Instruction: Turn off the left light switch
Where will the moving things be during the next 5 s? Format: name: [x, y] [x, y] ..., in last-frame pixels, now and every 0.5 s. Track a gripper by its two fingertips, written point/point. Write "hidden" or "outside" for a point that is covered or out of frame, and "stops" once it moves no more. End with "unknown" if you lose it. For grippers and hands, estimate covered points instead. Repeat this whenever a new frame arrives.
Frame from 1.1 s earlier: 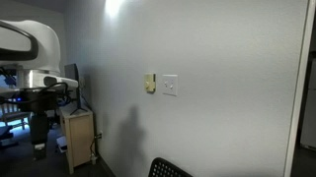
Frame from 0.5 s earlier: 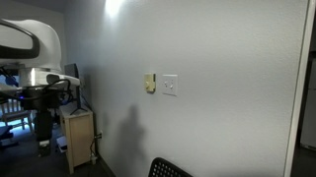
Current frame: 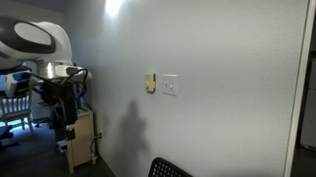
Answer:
black gripper: [71, 140]/[61, 141] [94, 123]/[75, 130] [110, 113]/[88, 123] [122, 108]/[99, 120] [133, 101]/[112, 114] [142, 93]/[125, 105] [145, 90]/[131, 103] [149, 87]/[138, 101] [154, 83]/[144, 97] [159, 79]/[150, 92] [163, 79]/[153, 92]

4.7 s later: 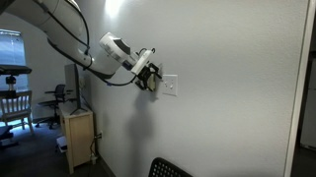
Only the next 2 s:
black gripper: [161, 78]/[152, 91] [164, 80]/[154, 92] [167, 82]/[156, 93] [167, 84]/[155, 95] [167, 86]/[155, 96]

